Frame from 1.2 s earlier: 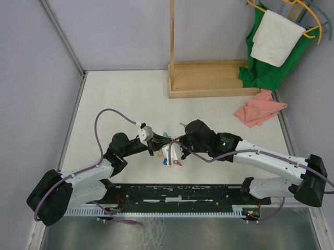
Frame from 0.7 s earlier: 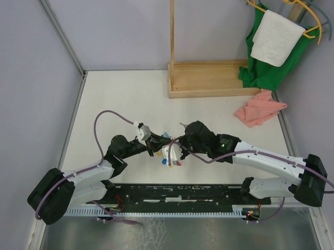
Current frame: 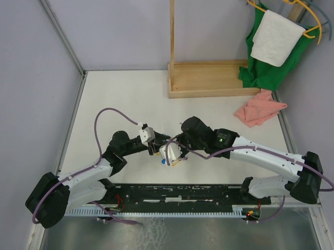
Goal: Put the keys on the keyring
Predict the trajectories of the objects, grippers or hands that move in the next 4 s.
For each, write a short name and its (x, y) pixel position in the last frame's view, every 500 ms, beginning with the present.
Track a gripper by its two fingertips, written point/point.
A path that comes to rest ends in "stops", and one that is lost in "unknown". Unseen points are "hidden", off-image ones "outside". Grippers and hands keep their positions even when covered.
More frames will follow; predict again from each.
large keyring with colorful keys: (169, 148) (169, 149) (169, 149) (168, 149) (168, 149) (166, 147) (161, 142) (157, 139) (157, 140)
robot's left gripper: (171, 138)/(172, 142) (173, 141)/(173, 142) (172, 140)/(172, 140) (171, 141)/(171, 141) (171, 140)/(171, 140) (166, 135)/(166, 135) (148, 125)/(148, 125) (126, 126)/(136, 126) (102, 120)/(116, 115)
robot's right gripper: (175, 138)/(175, 138) (175, 139)/(175, 139) (177, 137)/(177, 137) (177, 139)/(177, 139) (175, 141)/(175, 141) (179, 145)/(179, 135) (186, 139)/(199, 124) (197, 132)/(216, 123) (215, 132)/(235, 125)

